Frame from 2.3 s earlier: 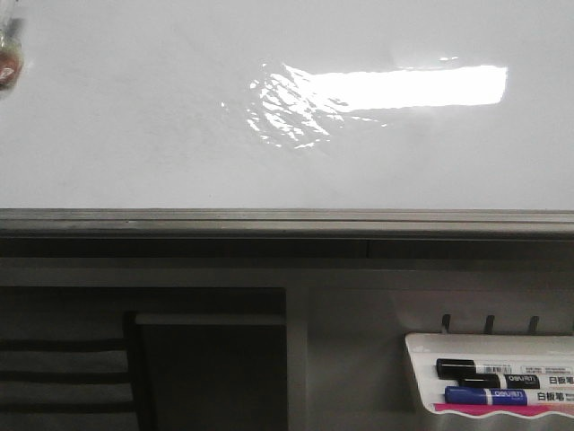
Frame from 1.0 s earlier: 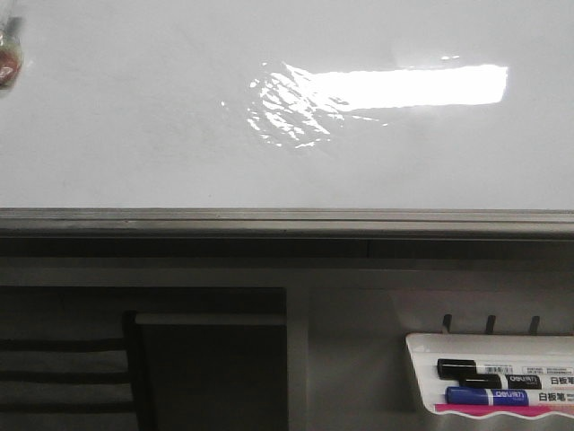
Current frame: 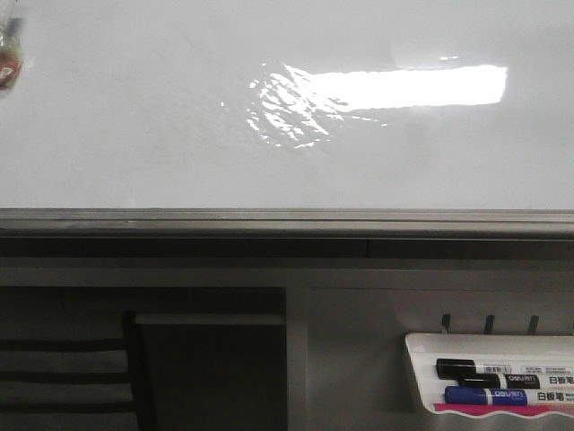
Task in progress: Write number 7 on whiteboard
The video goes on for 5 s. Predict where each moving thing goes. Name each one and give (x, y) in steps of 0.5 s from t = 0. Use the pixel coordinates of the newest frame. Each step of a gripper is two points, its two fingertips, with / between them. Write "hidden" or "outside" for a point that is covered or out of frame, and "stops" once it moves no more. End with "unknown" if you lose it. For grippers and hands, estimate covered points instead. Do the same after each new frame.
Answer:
black whiteboard marker with taped red magnet: (5, 49) (5, 49) (5, 49) (5, 49) (5, 49) (5, 49) (6, 49) (11, 49) (29, 51) (97, 55) (223, 60)
left gripper: outside outside outside outside outside (17, 101)/(4, 48) (17, 108)/(15, 60) (5, 100)/(11, 63) (5, 99)/(4, 64) (49, 112)/(46, 66) (159, 130)/(165, 71)

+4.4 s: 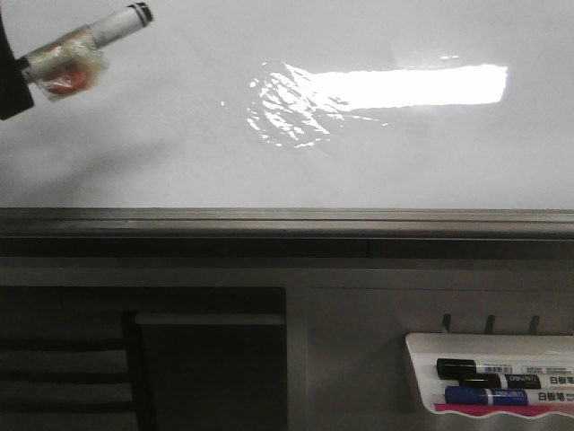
black whiteboard marker with taped red magnet: (66, 54) (222, 61) (229, 58) (235, 56) (236, 57) (274, 40) (437, 18) (417, 20) (363, 65) (432, 57) (422, 83)
left gripper: (22, 108)/(16, 65) (157, 130)/(163, 72) (165, 127)/(172, 67) (172, 125)/(179, 63) (172, 127)/(179, 65) (149, 76)/(151, 25) outside outside outside outside outside
right gripper: outside (432, 2)/(450, 0) (333, 29)/(356, 21) (256, 51)/(281, 39) (265, 52)/(287, 43) (303, 32)/(326, 26) (472, 8)/(496, 9) (442, 11)/(468, 17) (371, 56)/(400, 65) (445, 42)/(474, 54) (435, 69)/(464, 79)

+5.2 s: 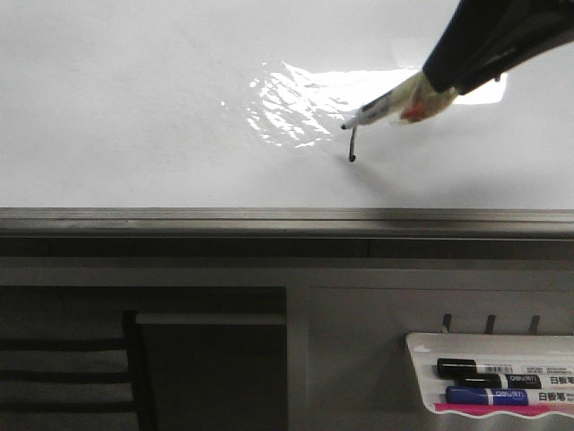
black whiteboard marker with taped red magnet: (418, 94) (400, 61) (403, 61) (406, 60) (372, 30) (299, 32) (135, 41) (0, 66) (0, 85) stops
left gripper: outside (113, 90)/(109, 41) (244, 119)/(237, 66) (345, 141)/(336, 84) (312, 102)/(305, 51) (247, 101)/(240, 52) (147, 89)/(143, 45) outside outside outside outside
right gripper: (430, 81)/(460, 89) (444, 46)/(467, 38) (453, 48)/(469, 31) (459, 49)/(470, 25) (438, 15)/(455, 1) (483, 8)/(501, 1) (568, 11)/(572, 3) (571, 4)/(572, 0) (571, 4)/(572, 0) outside outside

